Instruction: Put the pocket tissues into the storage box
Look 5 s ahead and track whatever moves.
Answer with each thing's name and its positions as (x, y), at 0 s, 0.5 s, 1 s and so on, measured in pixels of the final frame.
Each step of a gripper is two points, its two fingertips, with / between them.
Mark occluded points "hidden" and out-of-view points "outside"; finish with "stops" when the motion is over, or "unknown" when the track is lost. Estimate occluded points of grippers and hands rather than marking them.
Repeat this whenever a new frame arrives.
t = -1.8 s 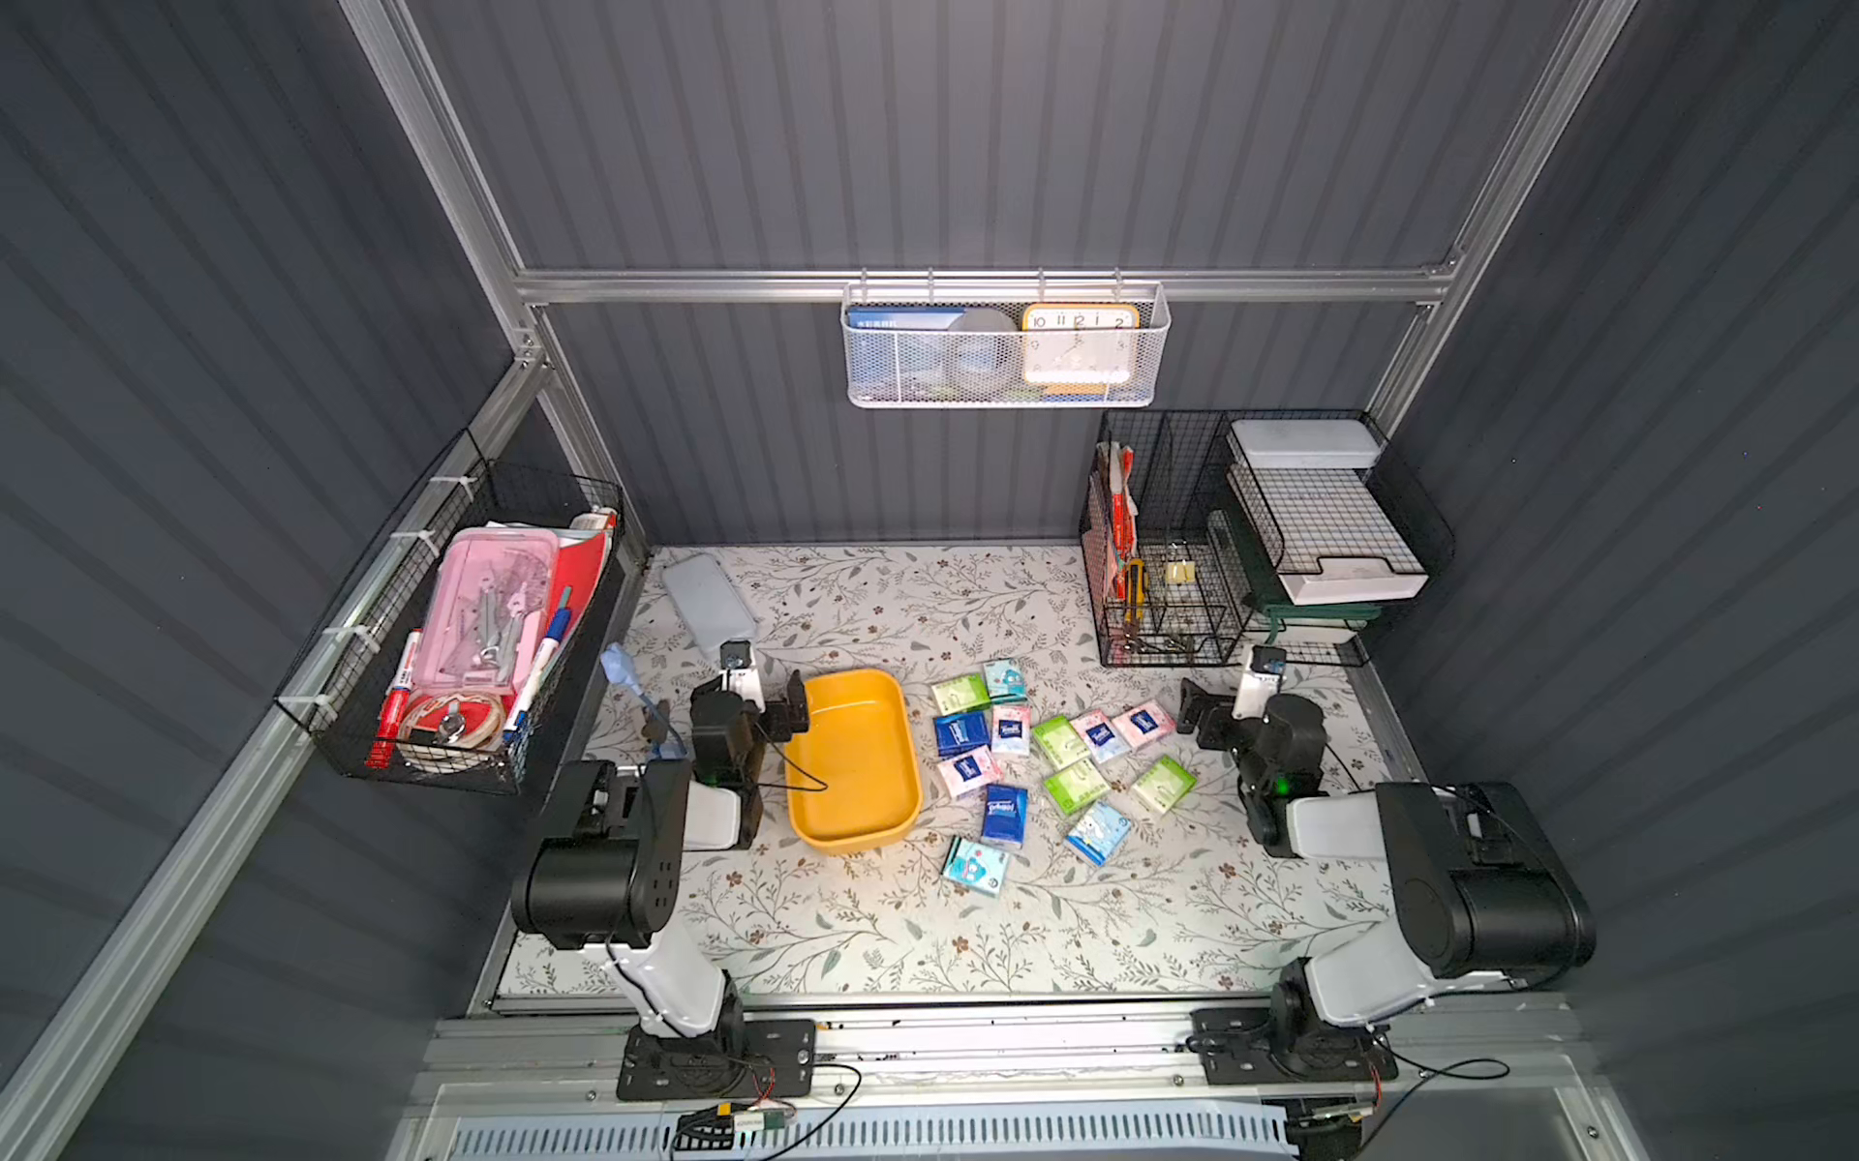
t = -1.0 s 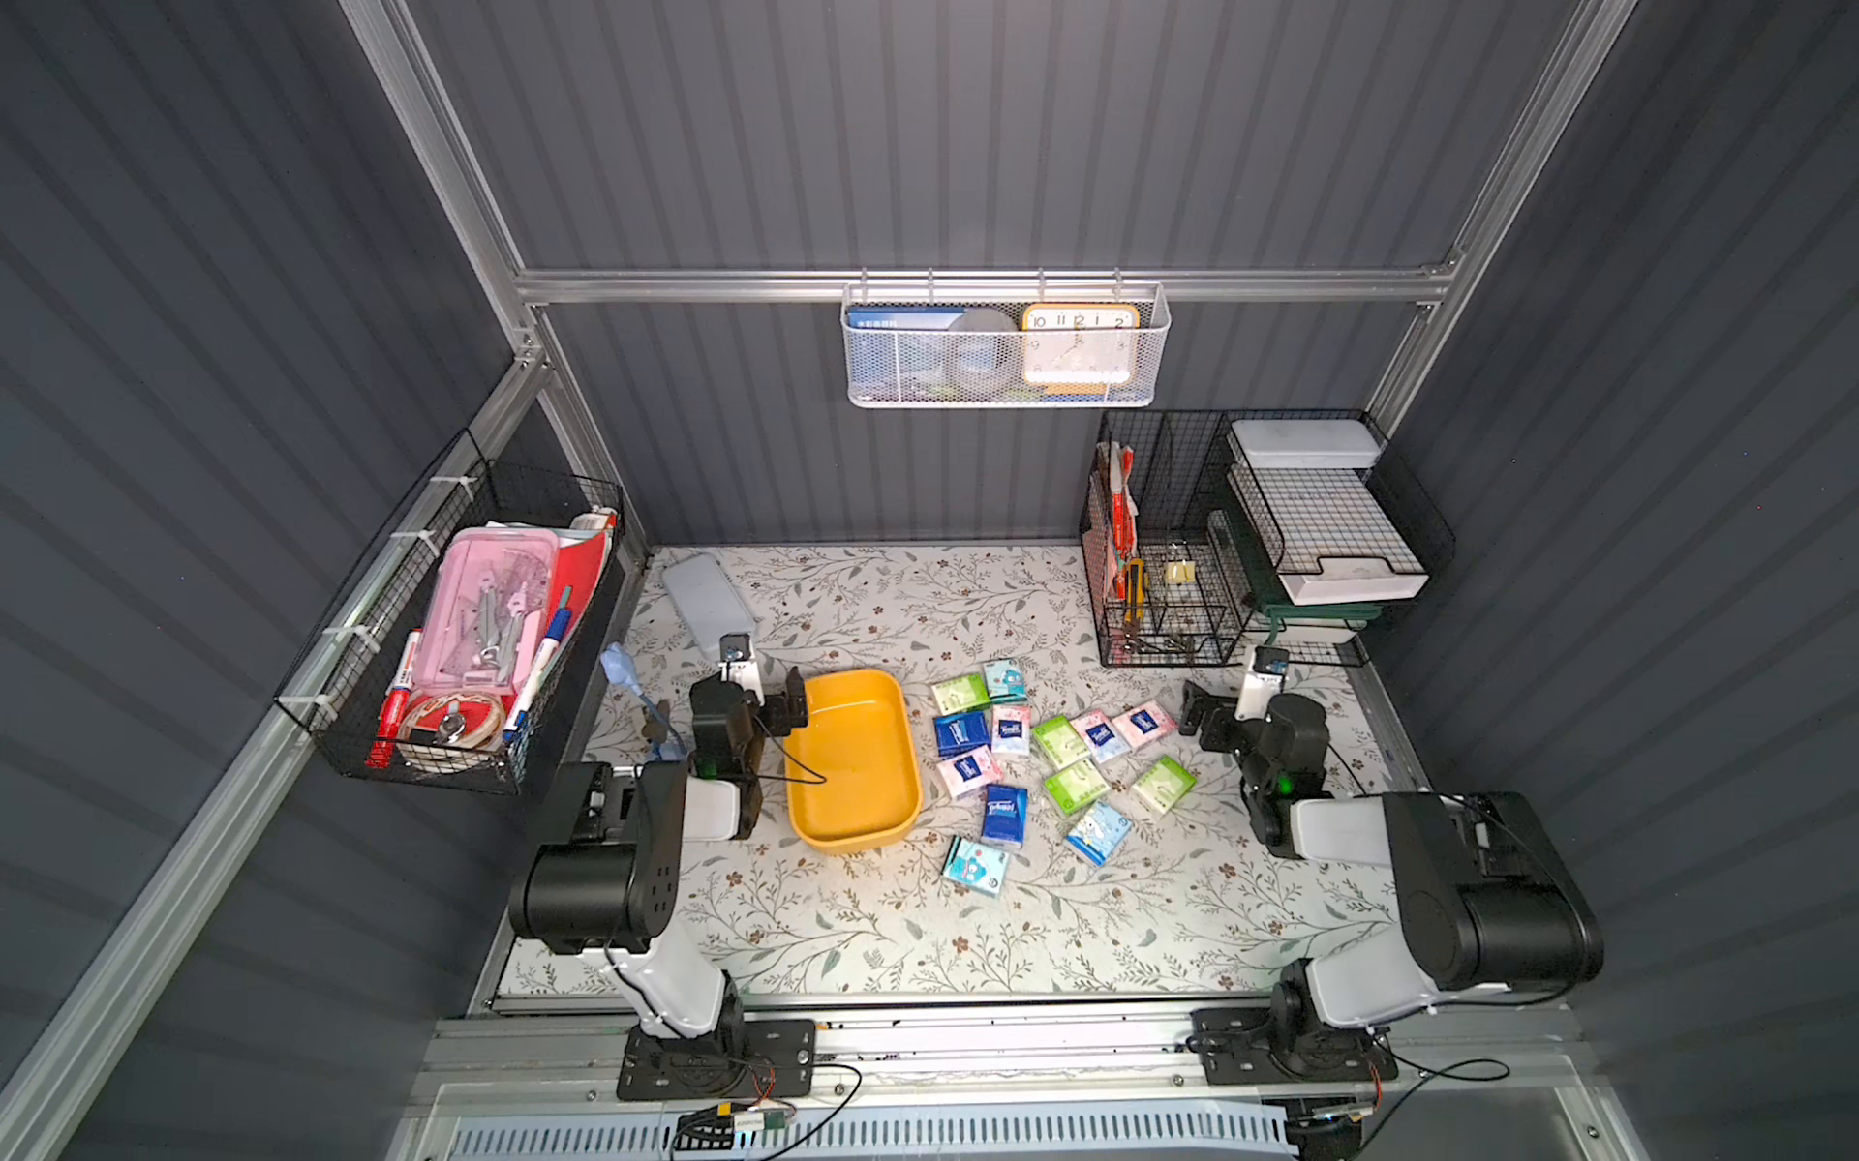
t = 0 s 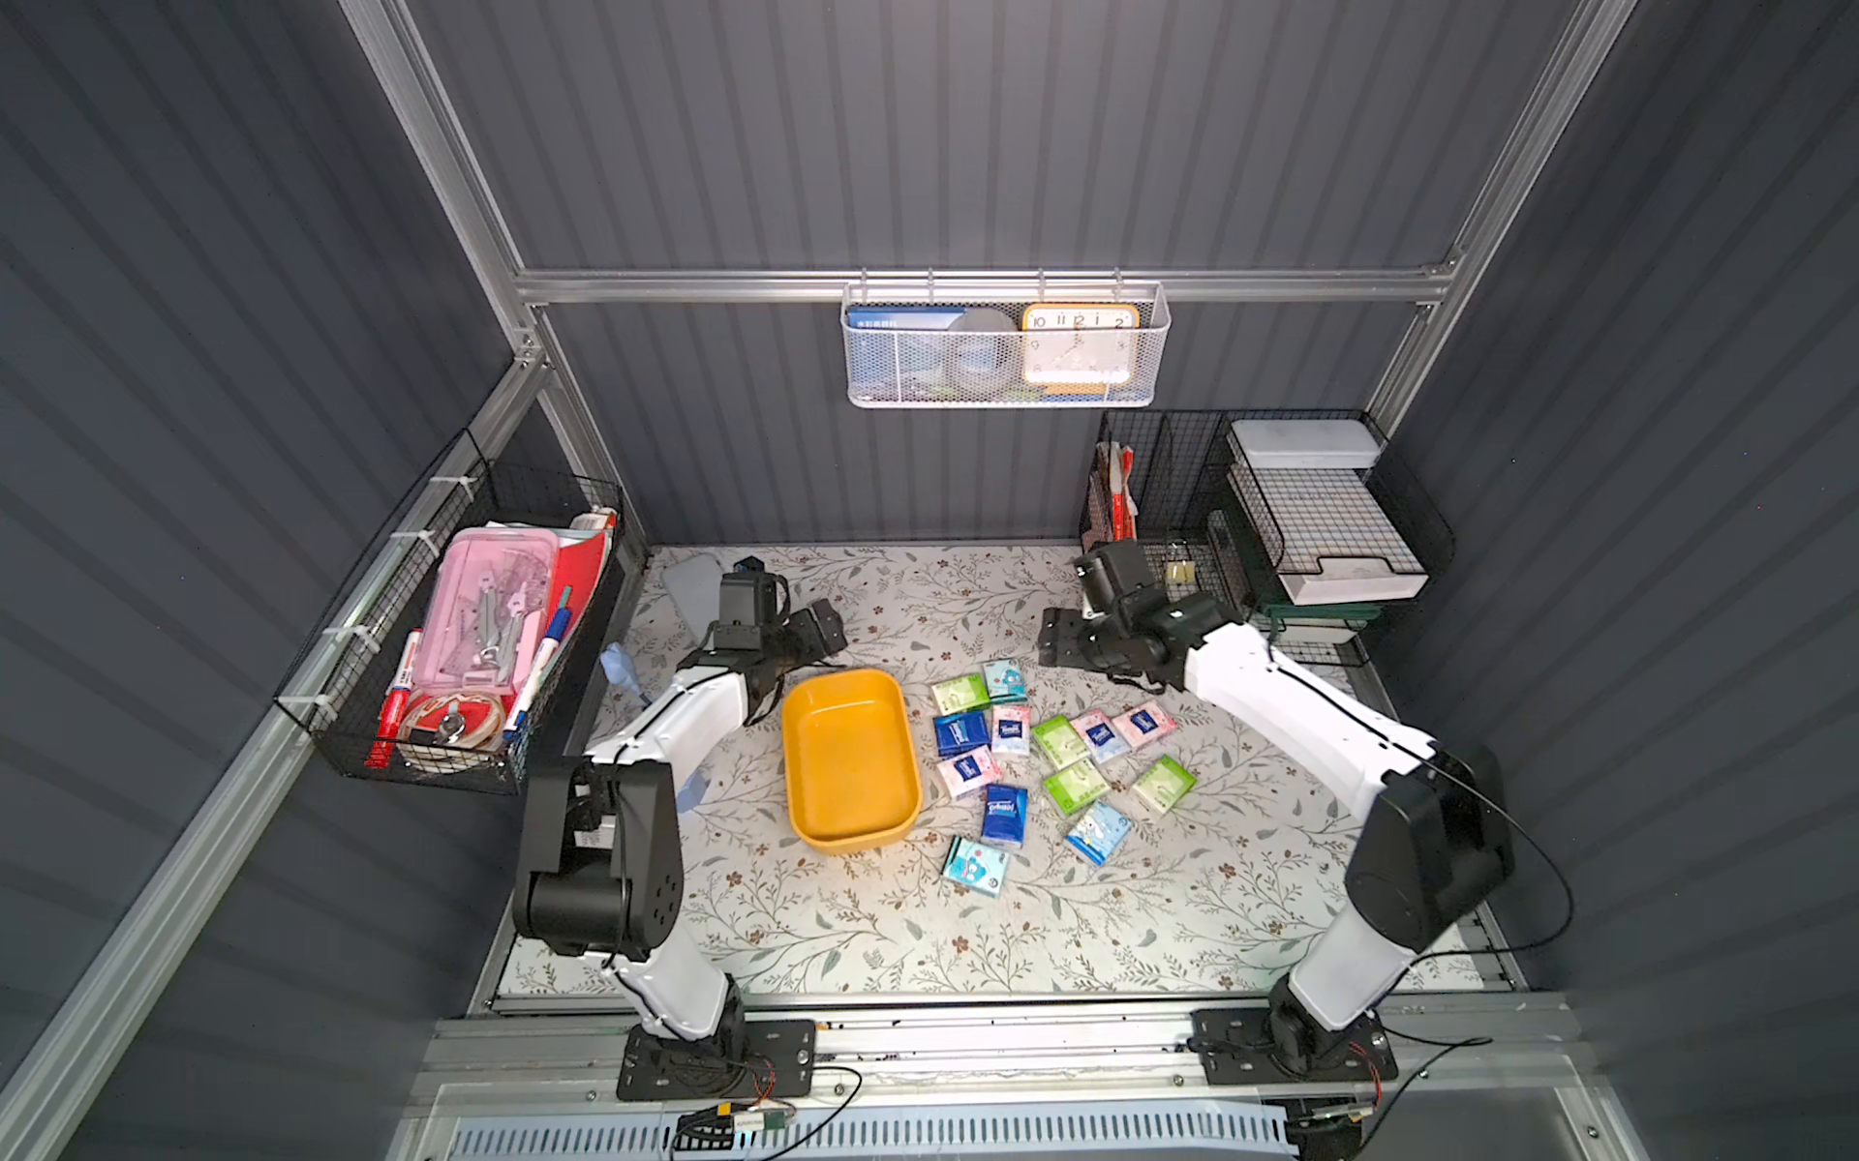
teal tissue pack: (1005, 679) (1005, 679) (1005, 679) (1005, 679) (1008, 679) (1010, 679) hidden hidden (878, 723) stops
robot's left gripper: (782, 646)/(841, 620) (771, 691)/(831, 659) (741, 693)/(803, 657) (734, 695)/(795, 659) (734, 696)/(796, 659) (733, 697)/(796, 661) (738, 701)/(798, 663) (718, 719)/(777, 675) (692, 727)/(754, 681) stops
robot's right gripper: (1046, 639)/(1101, 643) (994, 656)/(1036, 654) (991, 681)/(1035, 676) (982, 680)/(1025, 674) (987, 678)/(1025, 673) (992, 681)/(1024, 676) (998, 663)/(1025, 659) (882, 697)/(911, 689) (859, 728)/(885, 722) (857, 716)/(892, 708) (849, 699)/(895, 689)

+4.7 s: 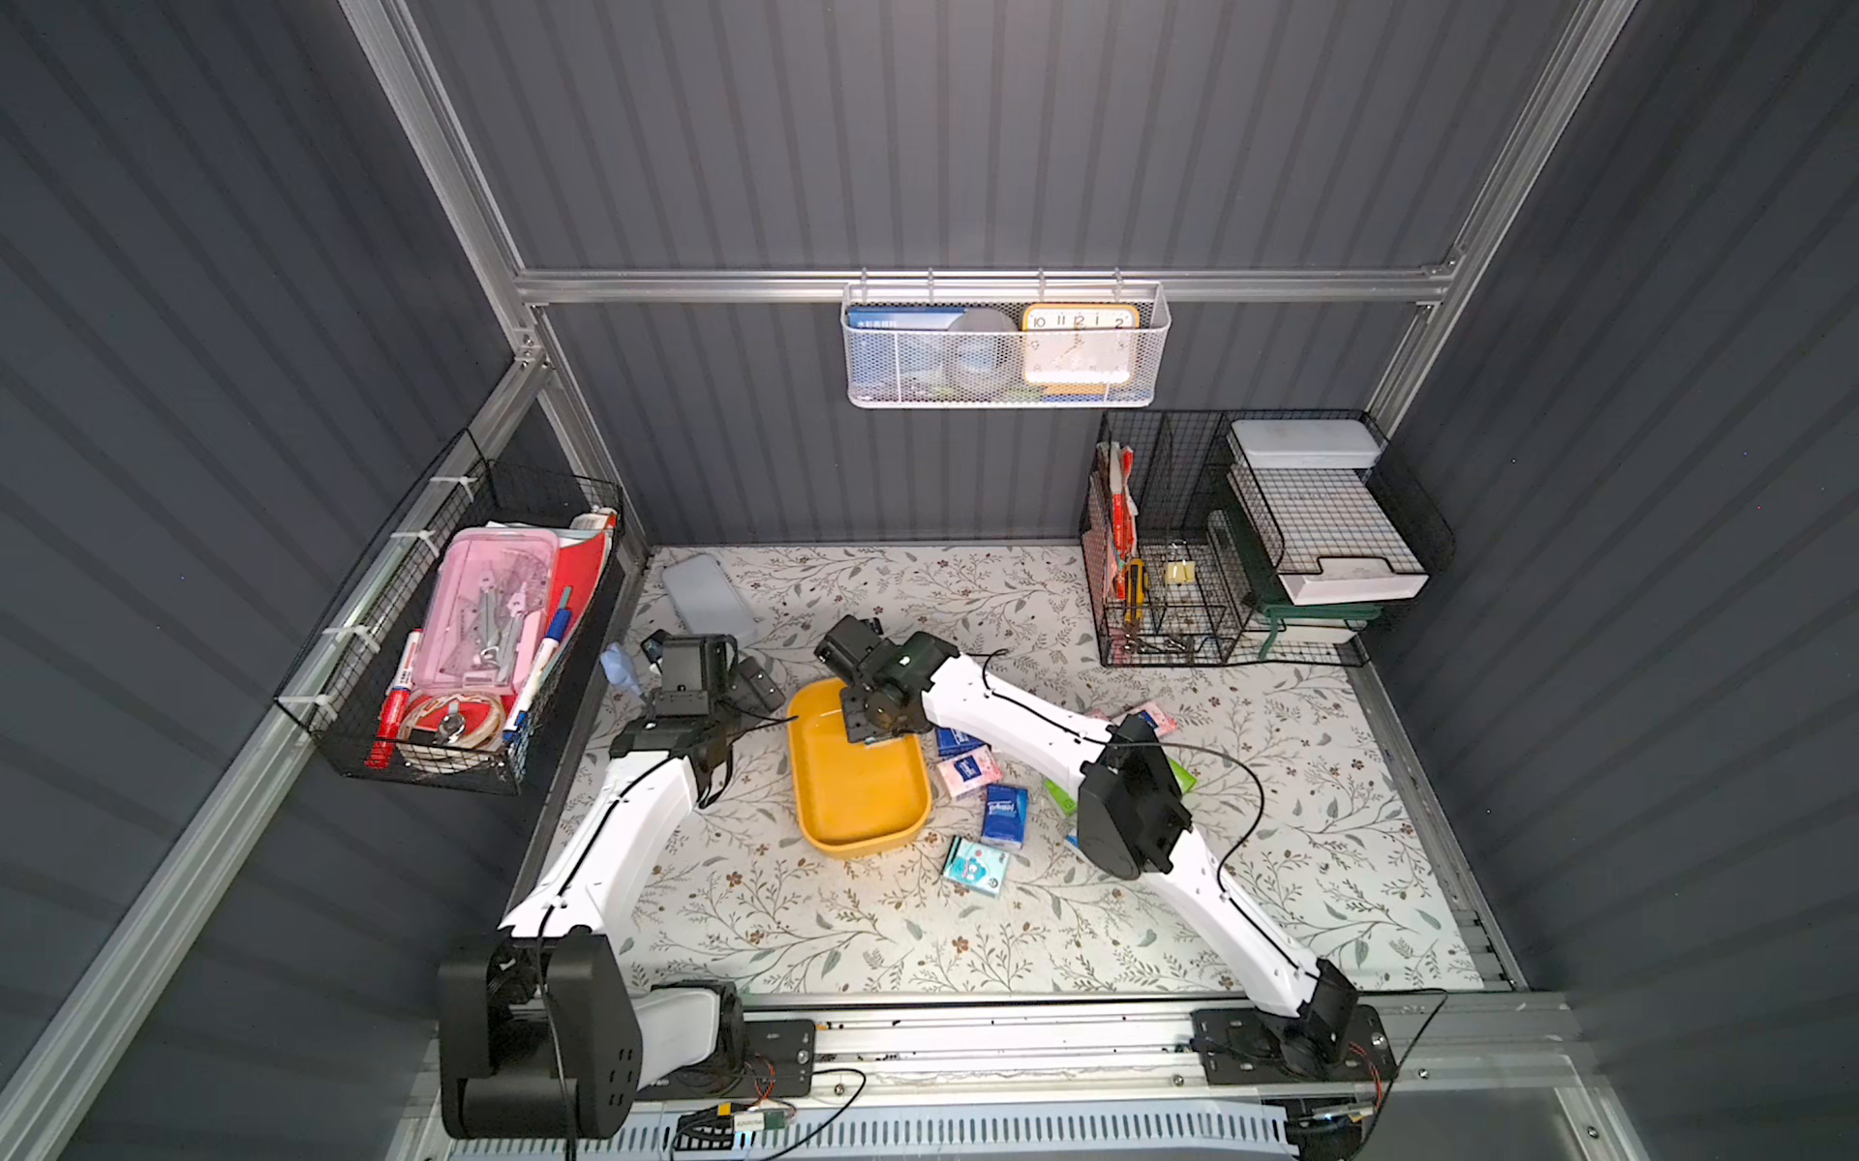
pink tissue pack: hidden hidden hidden (1010, 729) (1008, 730) (1006, 731) (1007, 727) (969, 716) (903, 712) (894, 716) (885, 719)
robot's right gripper: (854, 715)/(892, 706) (856, 673)/(902, 665) (965, 680)/(1013, 675) (987, 707)/(1031, 707) (988, 720)/(1028, 721) (987, 719)/(1020, 720) (992, 719)/(1017, 719) (961, 688)/(989, 686) (868, 701)/(895, 697) (858, 706)/(898, 698) (890, 691)/(935, 684)

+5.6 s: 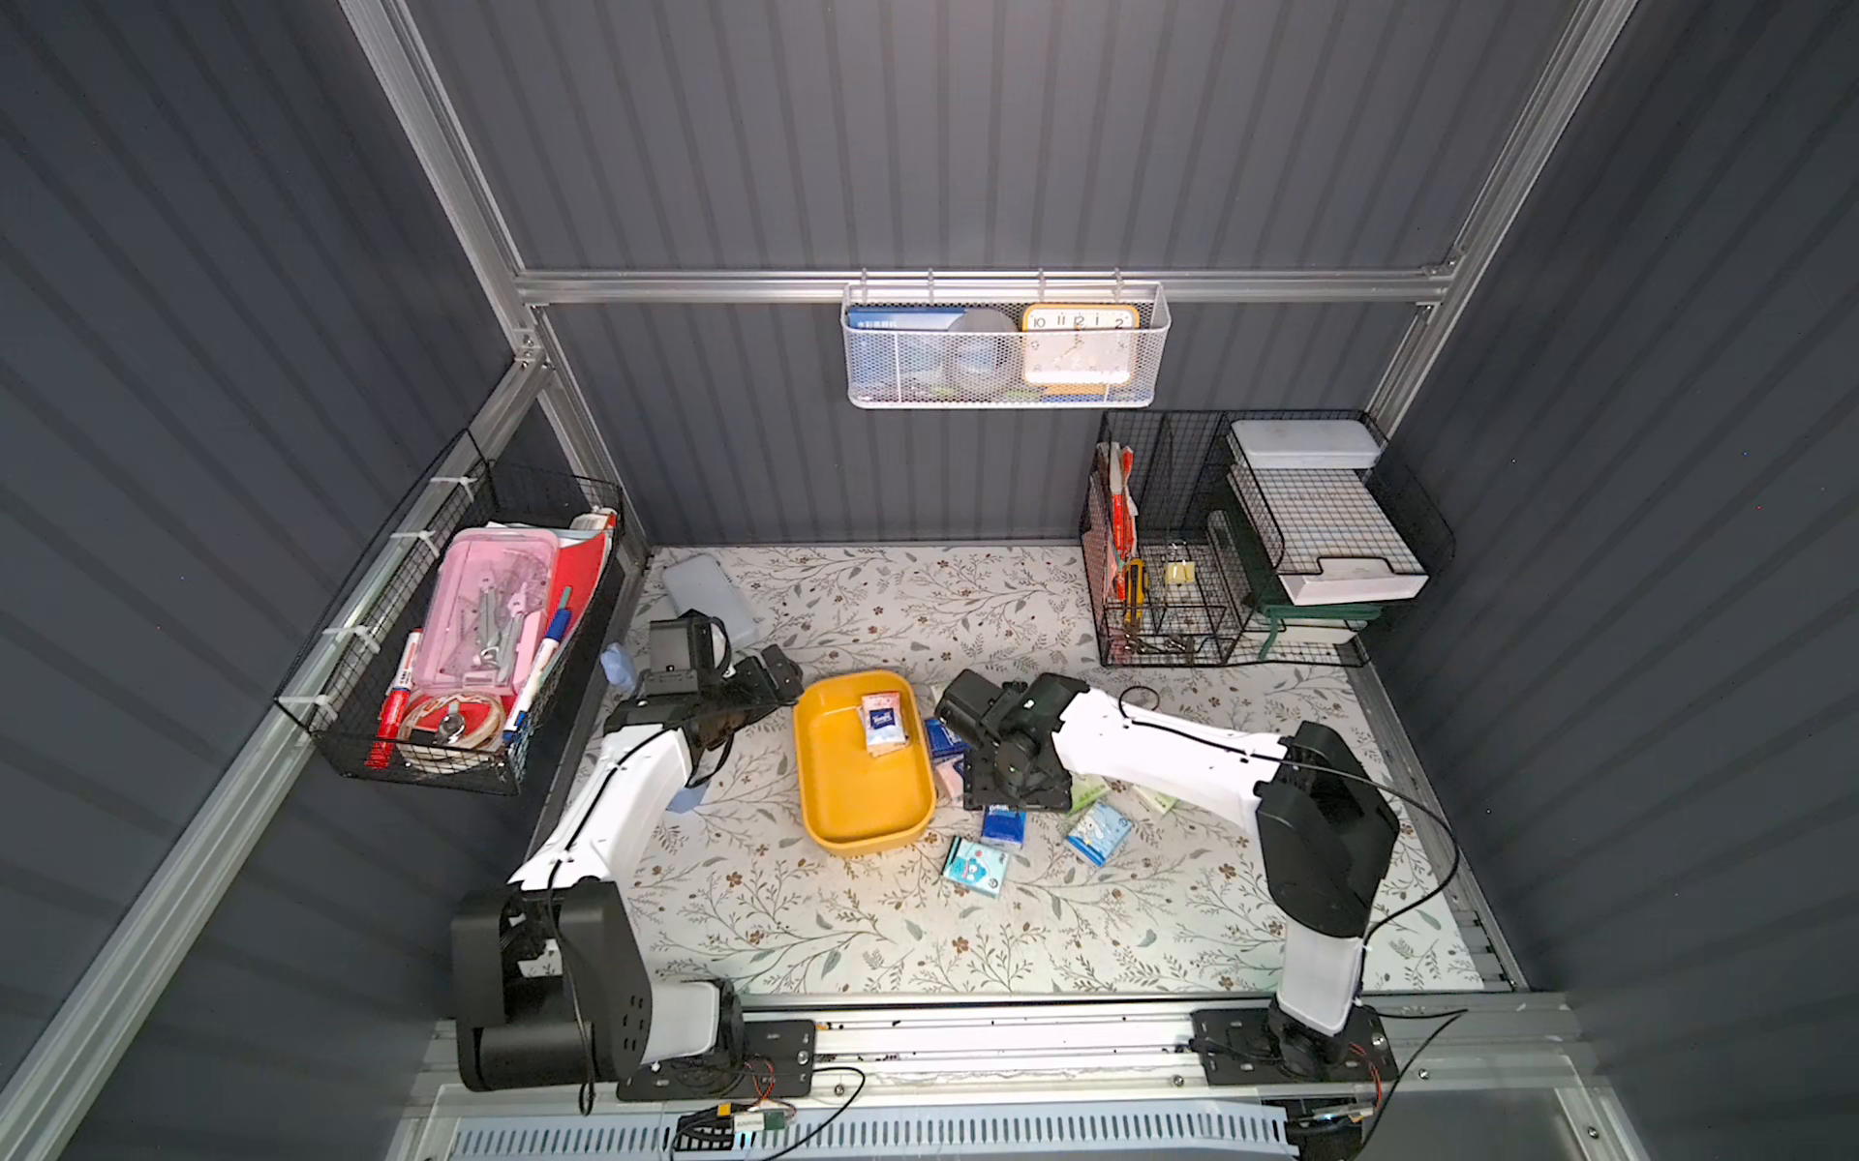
dark blue tissue pack: (1005, 813) (1005, 813) (1008, 813) (1011, 789) (963, 730) (884, 738) (841, 733) stops
robot's left gripper: (741, 709)/(798, 672) (744, 721)/(802, 685) (744, 724)/(803, 688) (744, 724)/(802, 688) (736, 744)/(792, 701) (732, 747)/(788, 703) (729, 752)/(786, 707) (713, 750)/(774, 705) (714, 751)/(775, 707) (735, 722)/(795, 685) (747, 720)/(805, 684)
robot's right gripper: (977, 793)/(1035, 793) (972, 807)/(1027, 810) (985, 800)/(1017, 803) (1004, 779)/(1036, 780) (936, 707)/(967, 705) (852, 725)/(881, 718) (815, 716)/(843, 709) (811, 722)/(852, 713) (819, 703)/(866, 694) (919, 713)/(965, 704) (952, 866)/(995, 826)

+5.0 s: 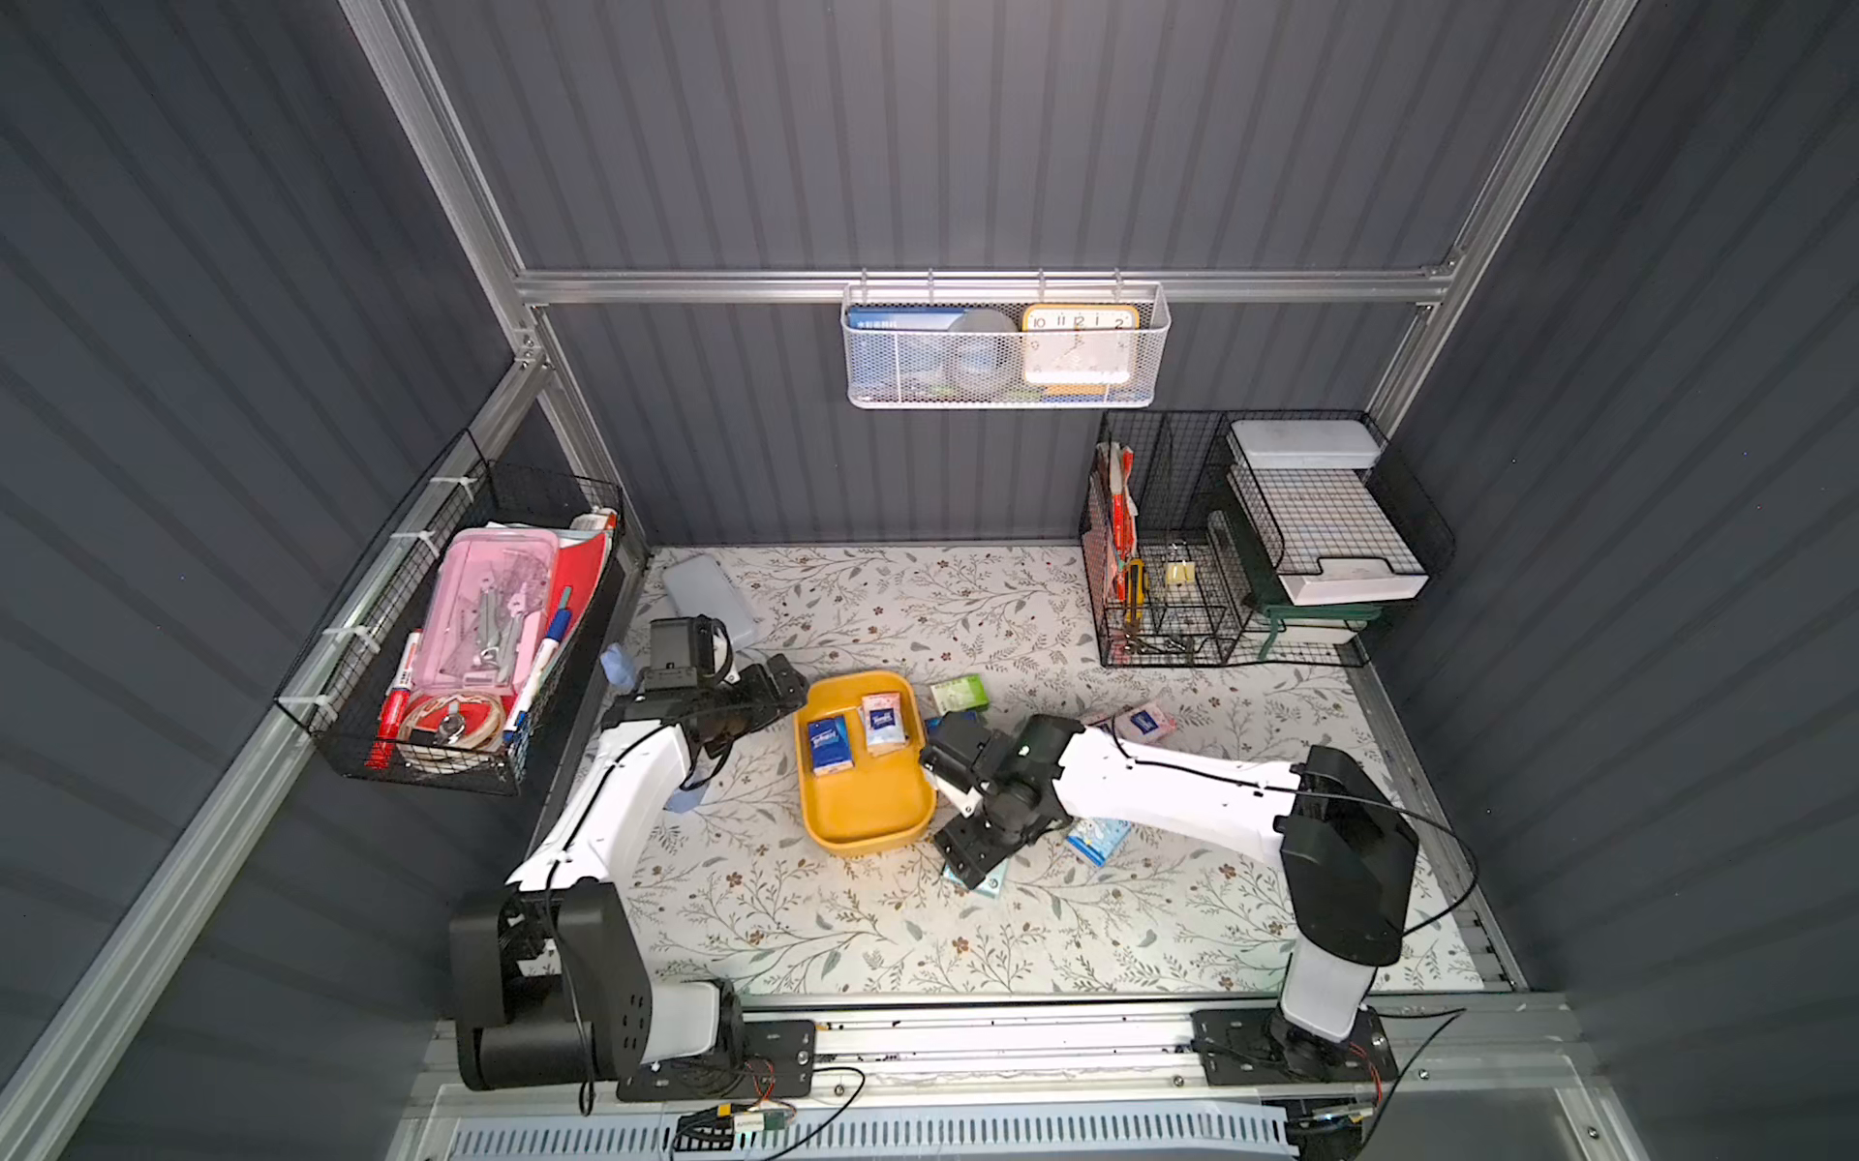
teal tissue pack: (976, 865) hidden hidden hidden hidden hidden hidden hidden (842, 746) stops
robot's left gripper: (747, 720)/(805, 684) (745, 725)/(805, 689) (744, 723)/(804, 687) (743, 725)/(803, 688) (739, 725)/(800, 689) (735, 718)/(796, 681) (729, 726)/(790, 687) (727, 729)/(788, 690) (708, 738)/(773, 697) (708, 738)/(772, 697) (732, 723)/(794, 686)
robot's right gripper: (952, 866)/(995, 826) (954, 897)/(989, 844) (961, 884)/(992, 834) (960, 885)/(991, 839) (968, 875)/(987, 848) (952, 831)/(977, 809) (861, 780)/(889, 767) (826, 749)/(855, 739) (813, 733)/(854, 721) (814, 722)/(862, 708) (901, 679)/(948, 675)

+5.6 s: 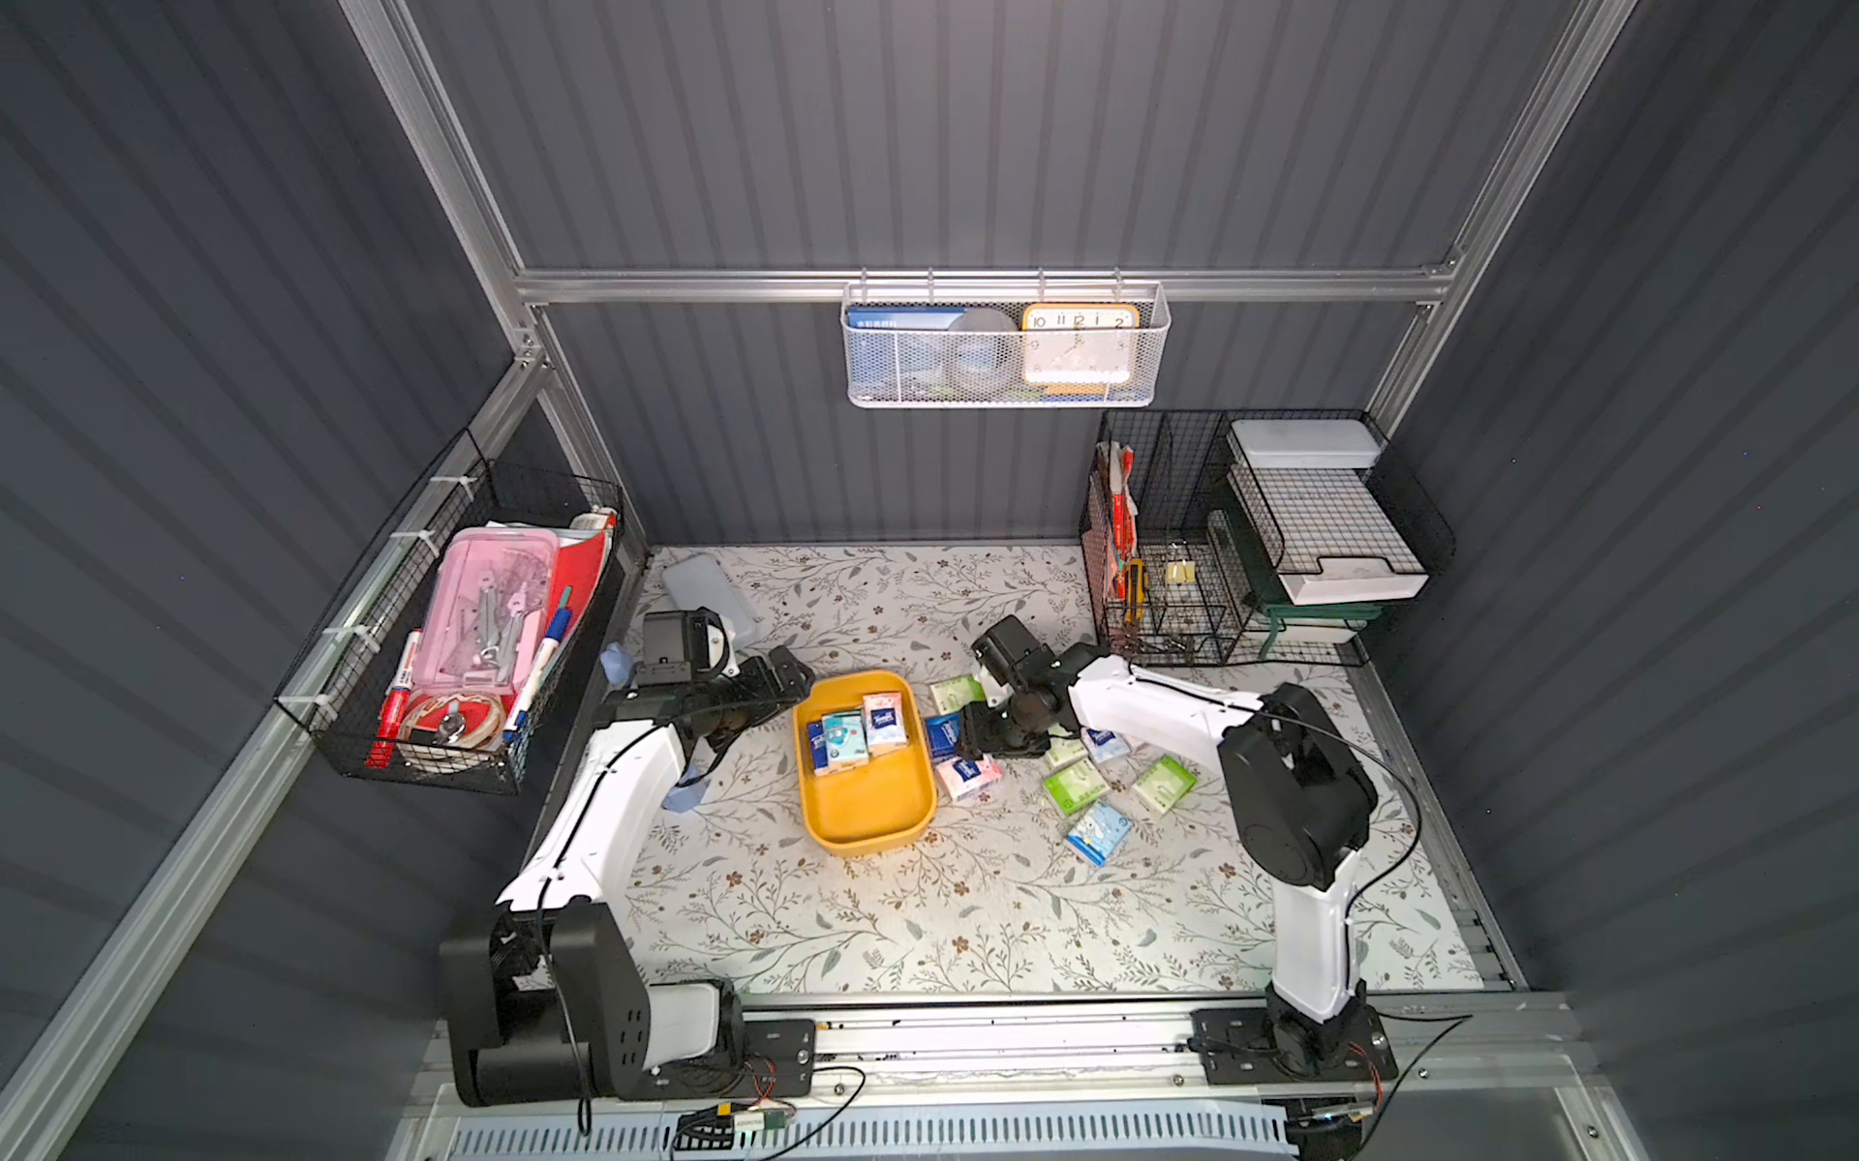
robot's right gripper: (955, 748)/(992, 743) (937, 754)/(972, 748) (957, 802)/(994, 797) (956, 822)/(997, 810) (952, 810)/(984, 755) (959, 850)/(971, 786) (952, 831)/(963, 768) (957, 792)/(961, 777) (963, 780)/(973, 769) (894, 770)/(907, 769) (902, 762)/(916, 762)

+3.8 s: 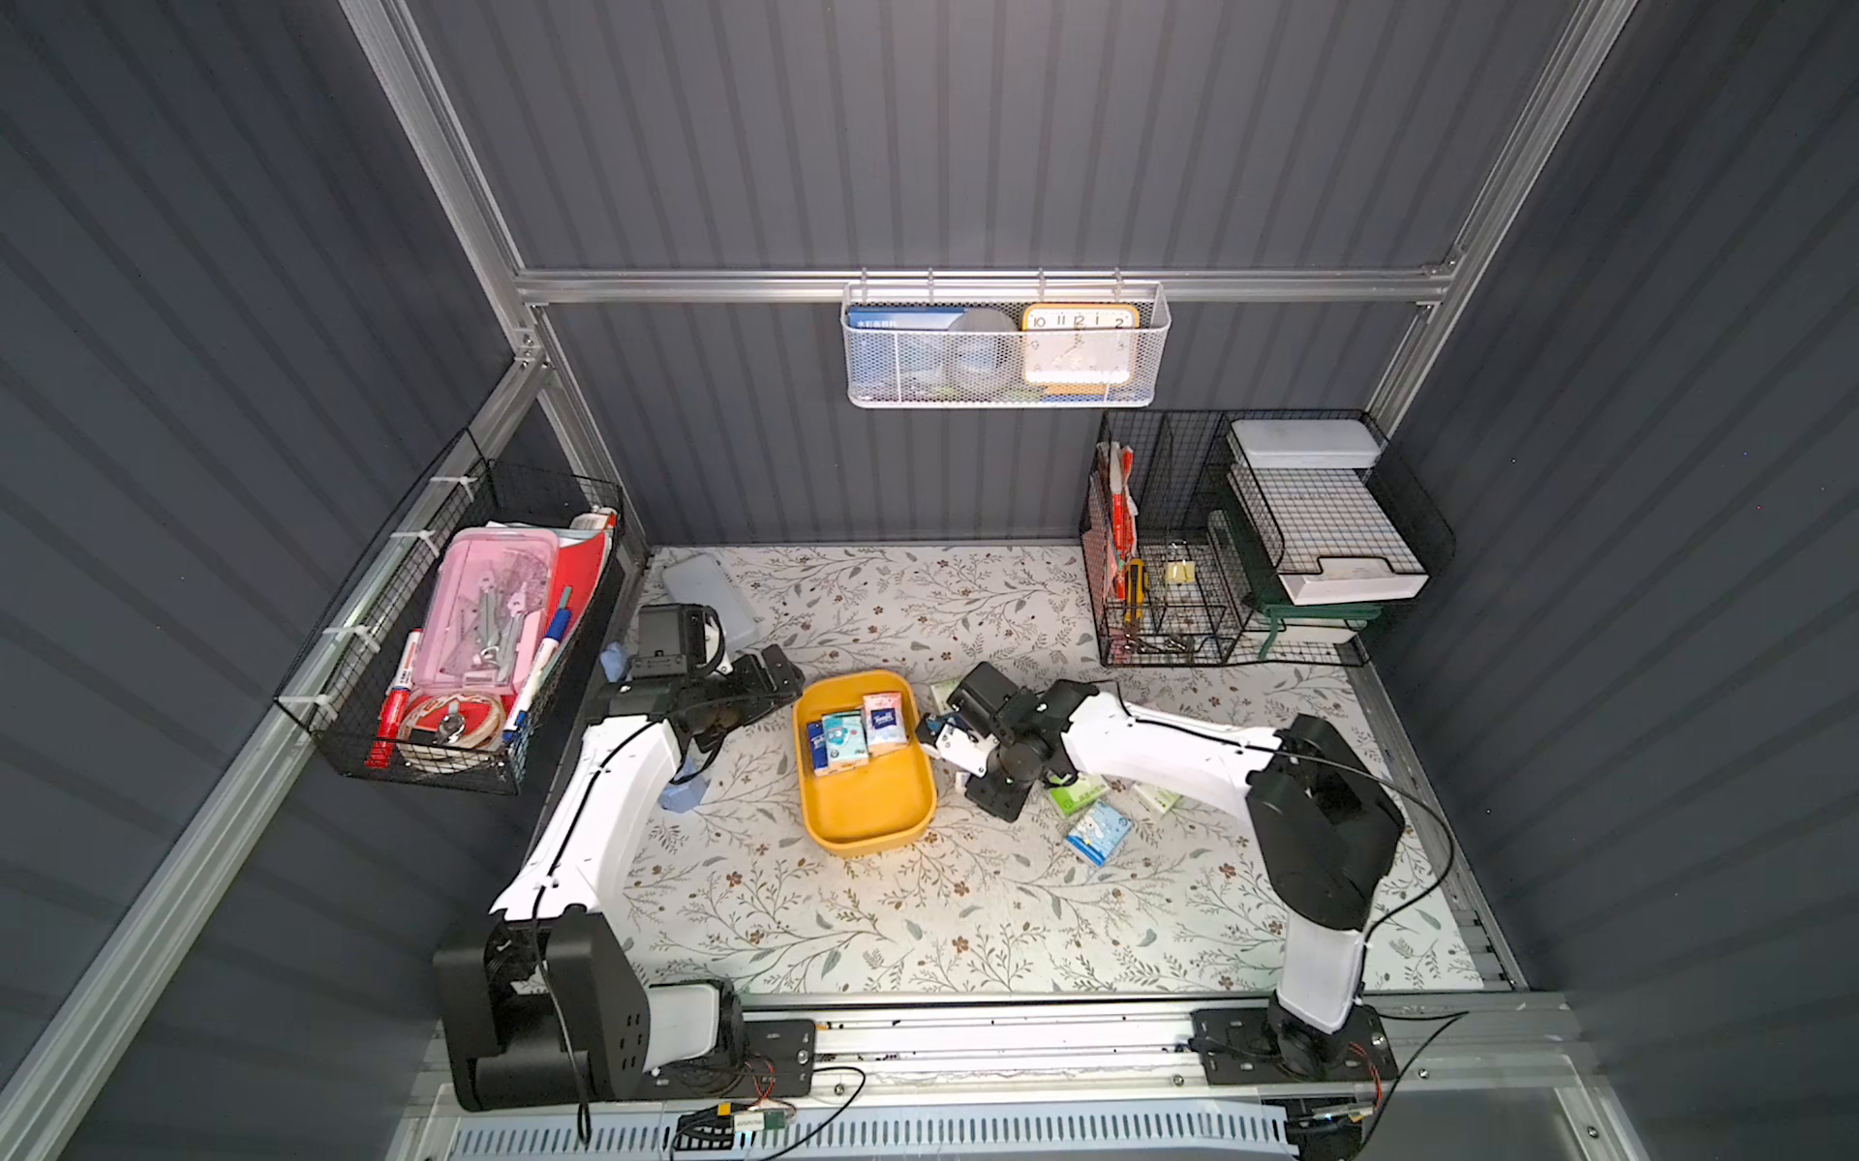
light blue tissue pack: (1098, 833) (1098, 833) (1098, 833) (1098, 833) (1098, 833) (1098, 833) (1098, 833) (1098, 833) (1091, 832) (1079, 821) (1015, 780)
robot's left gripper: (740, 714)/(801, 678) (749, 702)/(807, 666) (749, 706)/(808, 670) (749, 706)/(808, 670) (749, 706)/(808, 670) (773, 670)/(830, 639) (820, 674)/(879, 652) (814, 679)/(875, 657) (813, 681)/(875, 659) (811, 683)/(873, 662) (786, 690)/(850, 663)
robot's right gripper: (978, 794)/(984, 781) (920, 778)/(932, 775) (895, 755)/(909, 754) (897, 761)/(924, 759) (898, 736)/(930, 734) (1026, 777)/(1067, 779) (1081, 840)/(1149, 865) (1060, 816)/(1121, 840) (1055, 814)/(1109, 838) (1067, 816)/(1098, 829) (982, 762)/(1014, 765)

